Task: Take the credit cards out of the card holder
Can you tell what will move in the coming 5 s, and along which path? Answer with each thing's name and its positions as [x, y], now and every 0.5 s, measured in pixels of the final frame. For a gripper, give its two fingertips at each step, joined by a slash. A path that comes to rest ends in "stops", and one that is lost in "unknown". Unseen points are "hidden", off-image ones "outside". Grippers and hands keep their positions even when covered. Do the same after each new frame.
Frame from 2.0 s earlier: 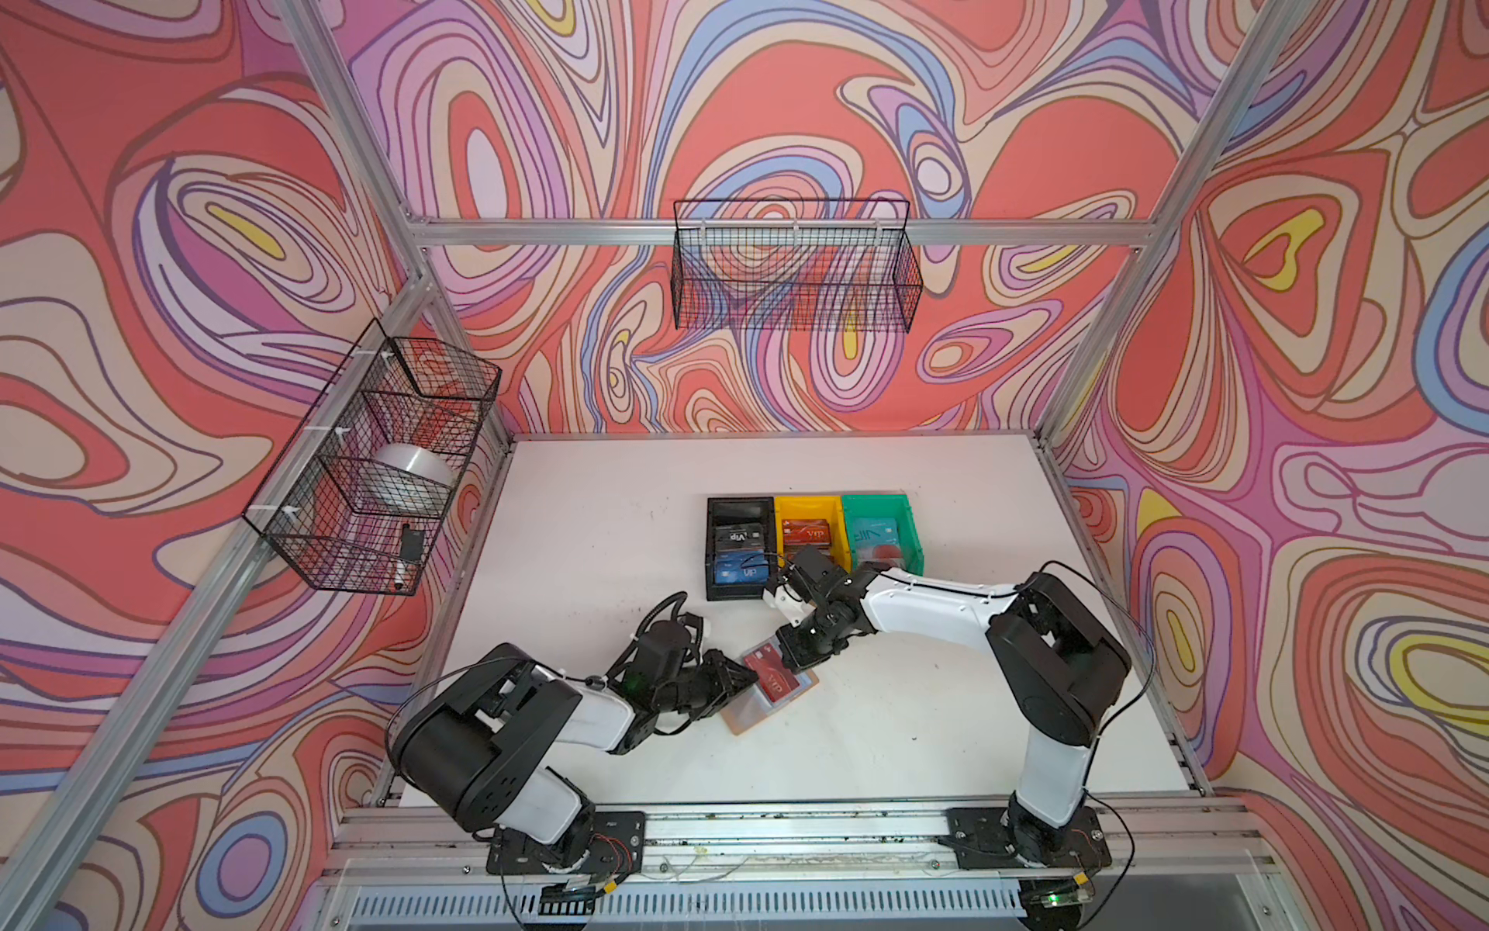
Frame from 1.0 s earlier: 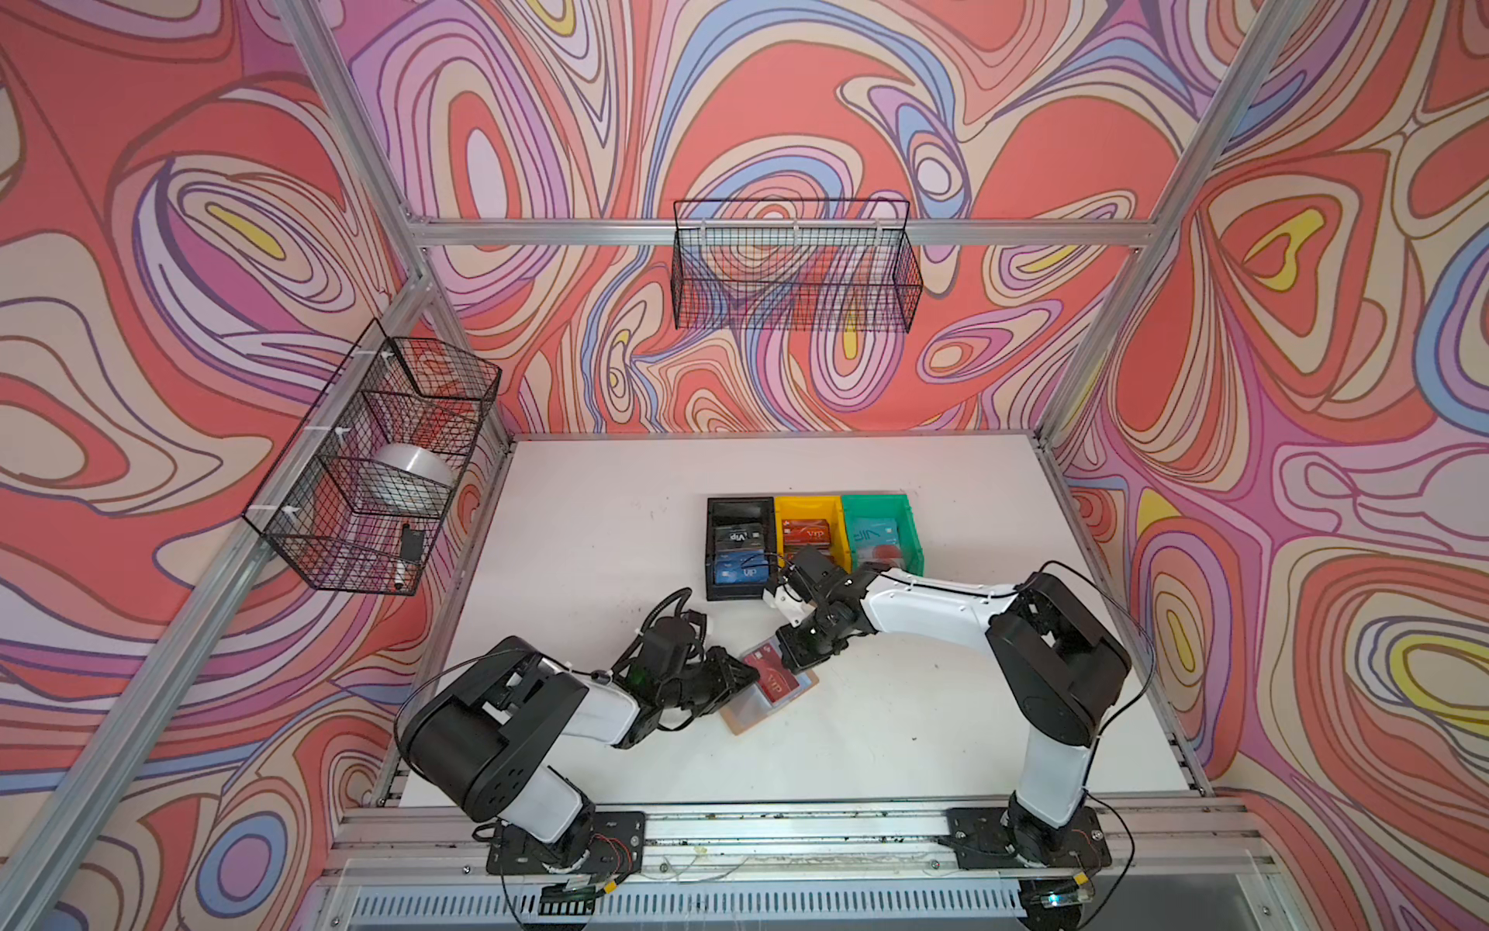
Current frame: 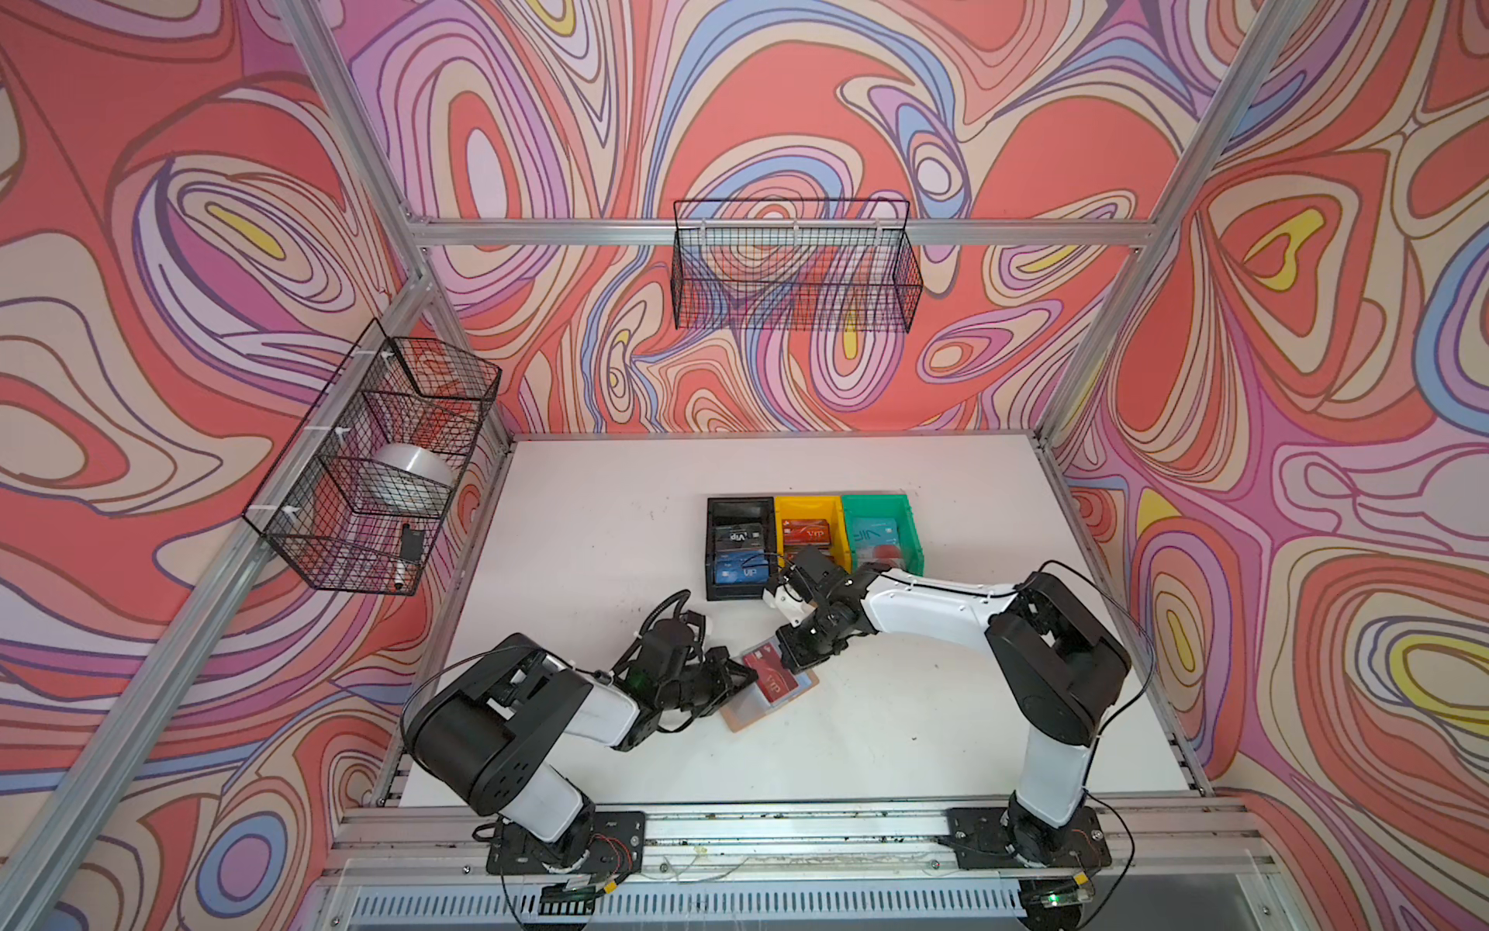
red credit card: [770, 673] [762, 675] [746, 683] [729, 692] stops
robot's left gripper: [756, 678]/[756, 678] [751, 681]/[751, 681] [731, 688]/[731, 688] [704, 699]/[704, 699] stops

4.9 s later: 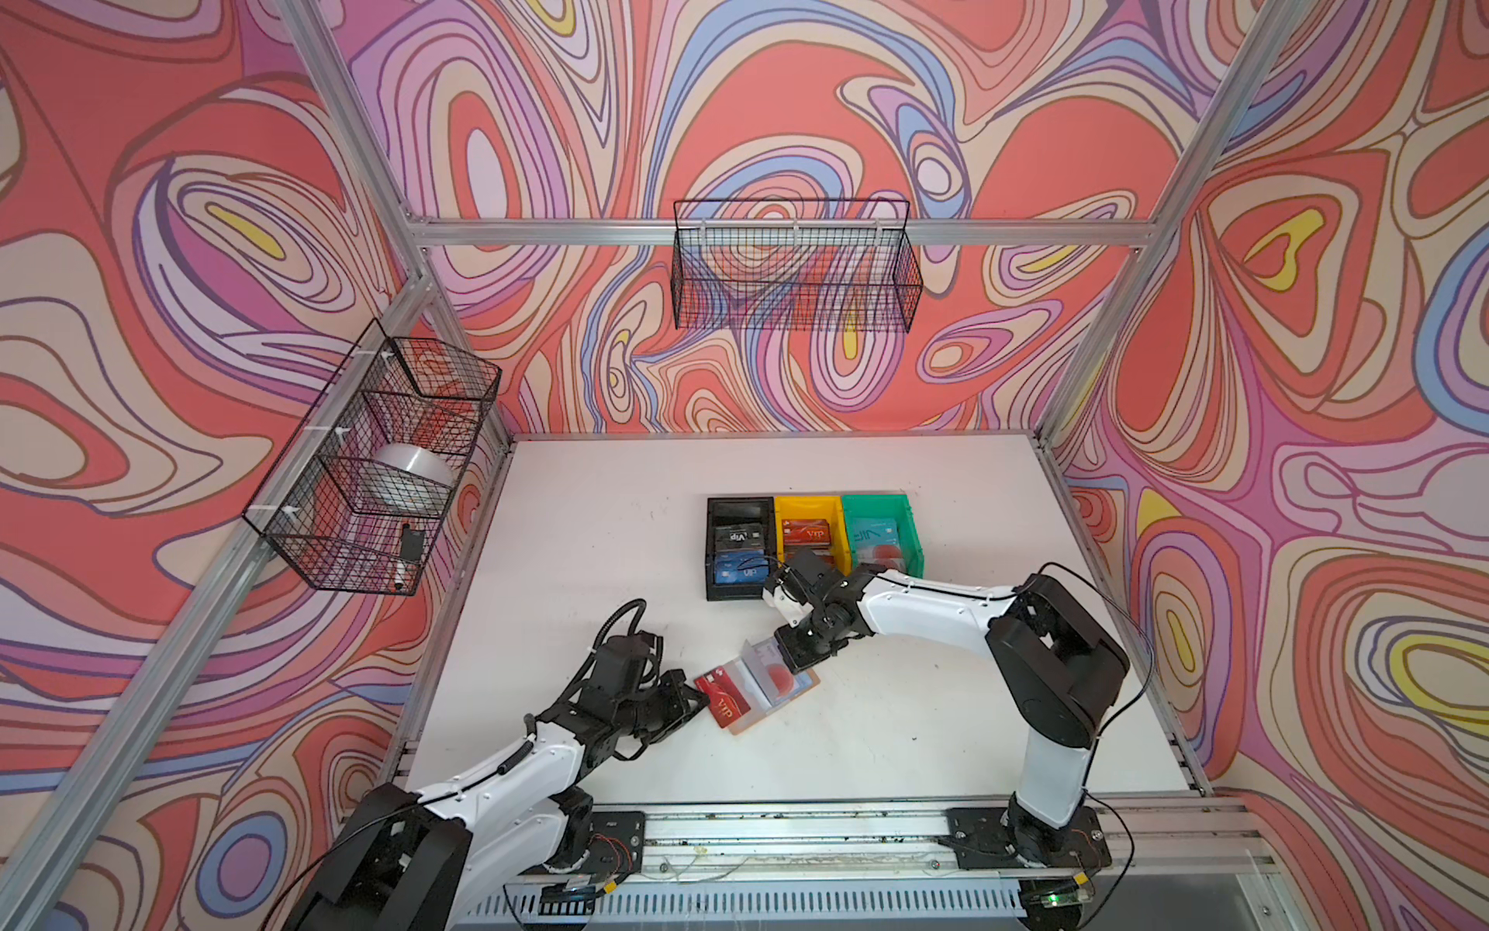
red credit card: [721, 696] [721, 696] [721, 696] [712, 691] [691, 698] [721, 677] [742, 653] [742, 647] [738, 649] [768, 627] [807, 551]
robot's left gripper: [706, 701]/[706, 701] [706, 701]/[706, 701] [705, 701]/[705, 701] [700, 695]/[700, 695] [683, 698]/[683, 698] [702, 685]/[702, 685] [729, 654]/[729, 654] [729, 650]/[729, 650] [724, 656]/[727, 654] [715, 668]/[722, 663] [715, 672]/[722, 668]
robot's right gripper: [786, 662]/[788, 661] [784, 664]/[786, 663] [755, 671]/[757, 669] [758, 677]/[761, 676] [758, 681]/[764, 678] [756, 640]/[768, 634] [753, 643]/[765, 638] [749, 649]/[756, 646] [749, 650]/[749, 650] [770, 633]/[771, 632] [823, 547]/[823, 546]

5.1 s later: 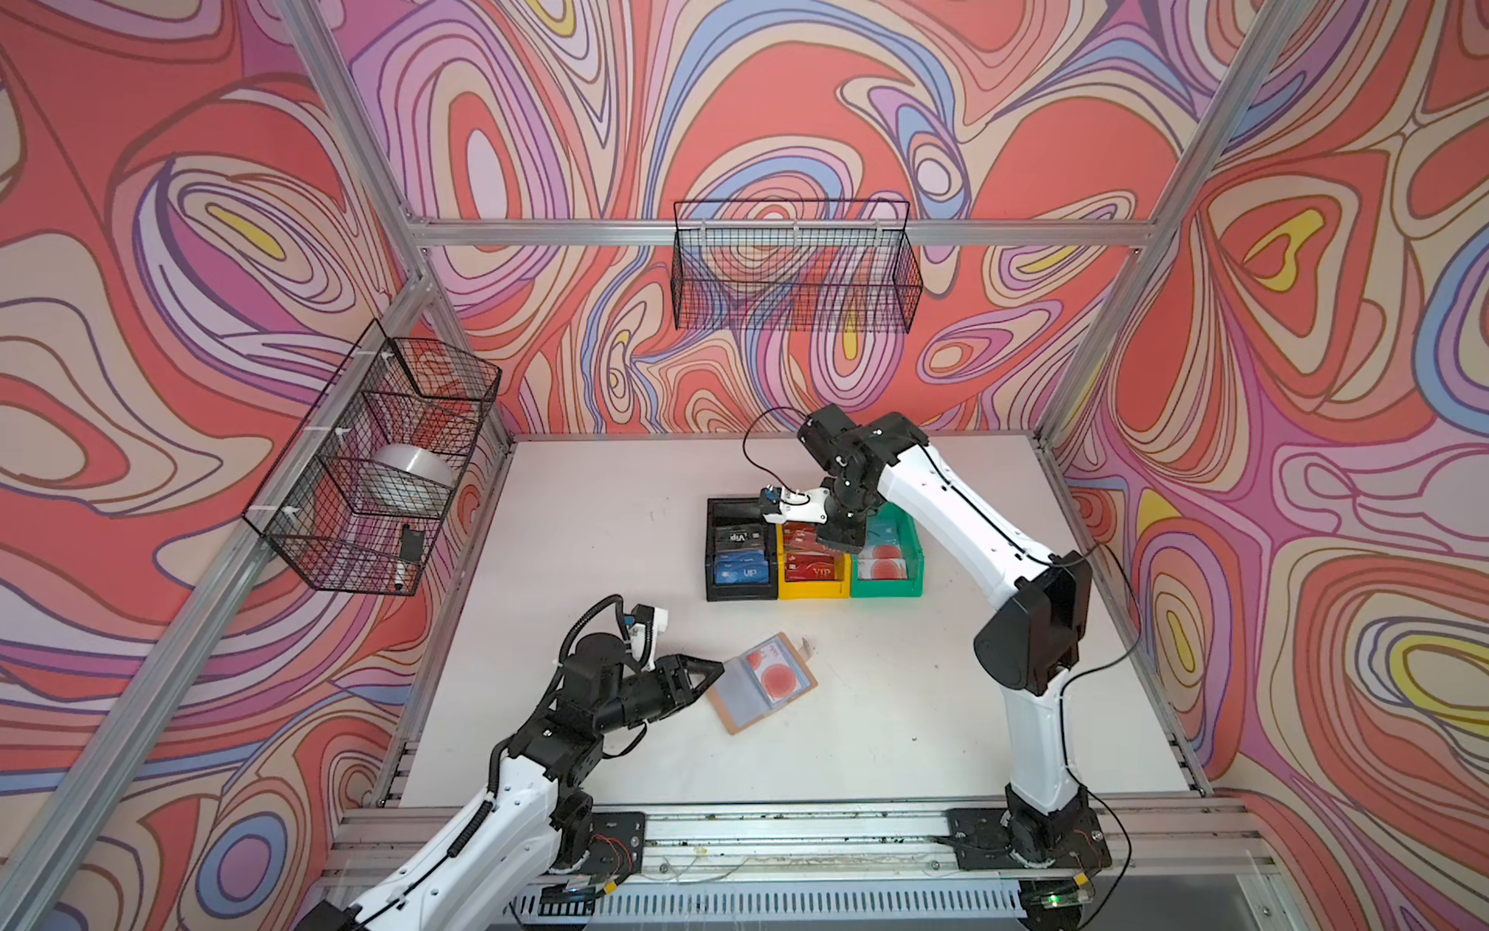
robot's right gripper: [827, 543]/[827, 542] [829, 546]/[829, 545] [822, 561]/[821, 560] [818, 567]/[817, 566] [819, 568]/[819, 566] [820, 577]/[819, 573] [821, 573]/[820, 565] [813, 545]/[815, 529] [767, 611]/[772, 603] [780, 671]/[781, 671] [790, 655]/[791, 655]

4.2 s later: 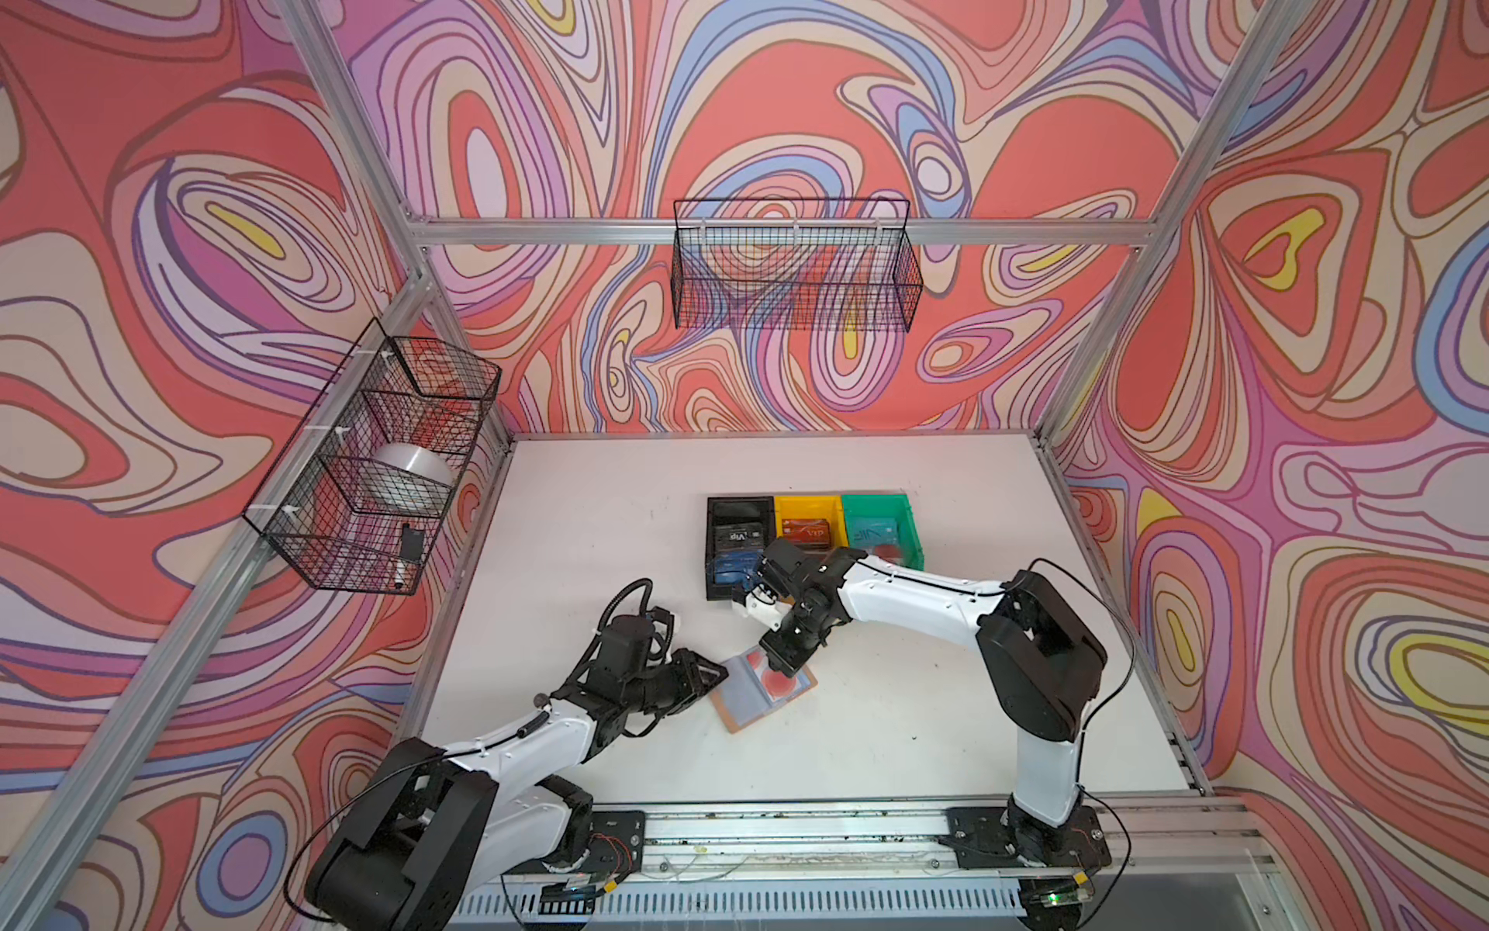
white card with red circle: [775, 675] [773, 676] [771, 677] [768, 677] [767, 678] [765, 680] [764, 680] [754, 684] [729, 691] [714, 694] [719, 698]
robot's left gripper: [719, 680]/[727, 674] [721, 673]/[729, 668] [735, 684]/[743, 679] [741, 680]/[748, 674] [745, 676]/[750, 672] [747, 677]/[749, 676] [749, 676]/[749, 676] [739, 681]/[739, 681] [711, 684]/[711, 684] [700, 698]/[700, 698] [702, 695]/[702, 695]

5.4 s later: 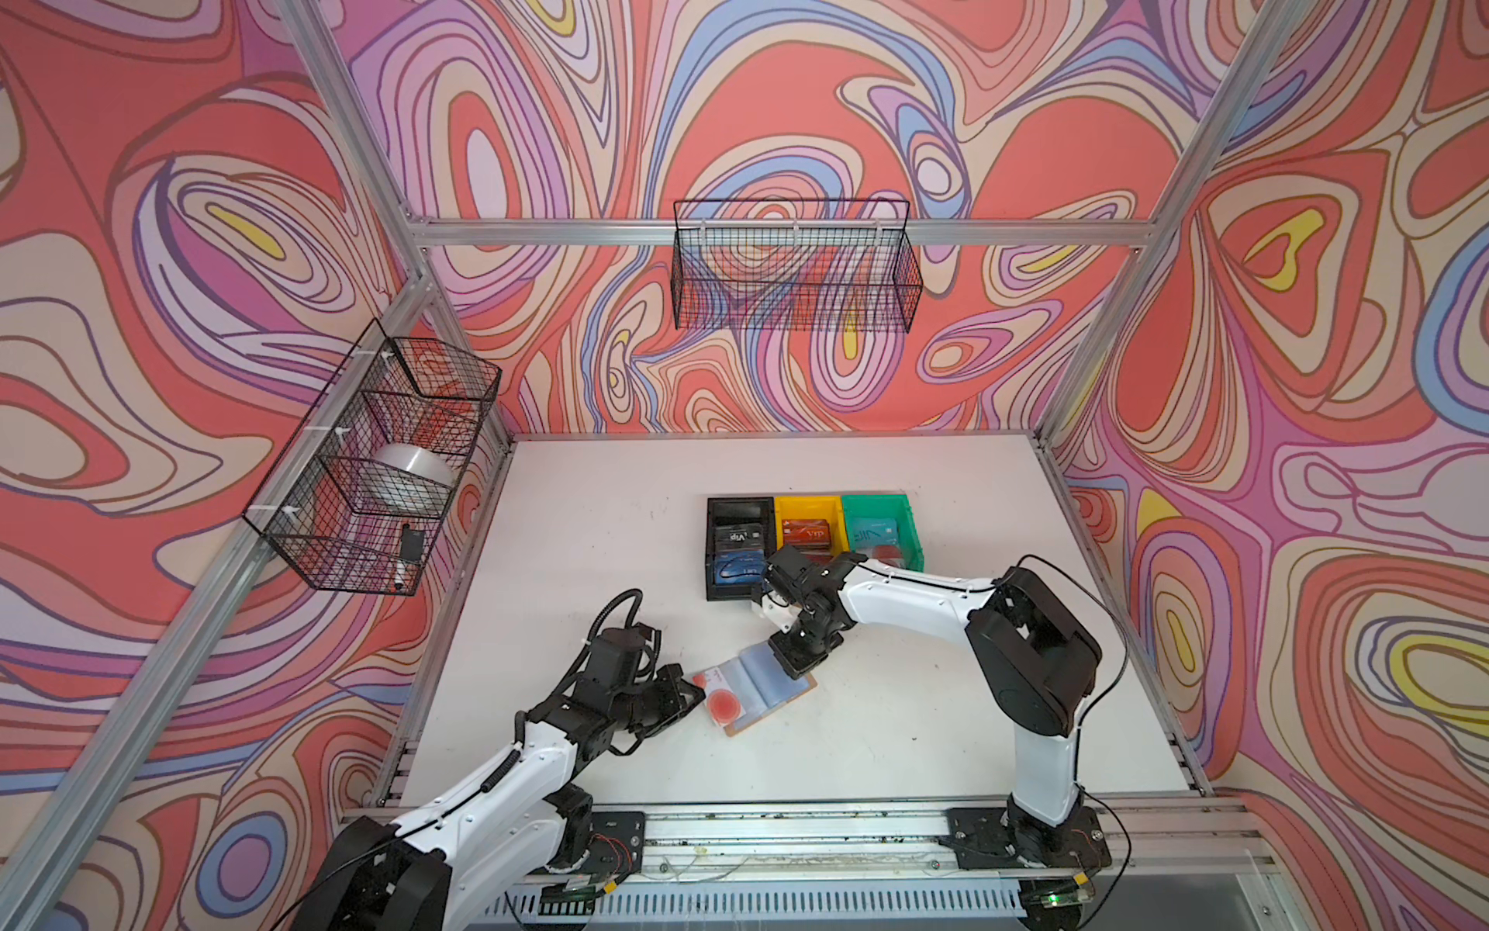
white card with red circle: [719, 698] [725, 689] [752, 638] [768, 609] [773, 597] [773, 594] [827, 561] [881, 550] stops
robot's left gripper: [702, 695]/[702, 695] [706, 691]/[706, 691] [736, 630]/[736, 630] [756, 598]/[756, 598] [757, 594]/[757, 594] [753, 600]/[757, 598] [732, 625]/[741, 621] [722, 638]/[733, 634] stops
robot's right gripper: [787, 671]/[789, 670] [792, 670]/[796, 667] [798, 582]/[814, 574] [797, 593]/[810, 586] [789, 605]/[799, 600] [787, 604]/[788, 604] [843, 574]/[844, 573] [926, 549]/[926, 547] [902, 551]/[902, 549] stops

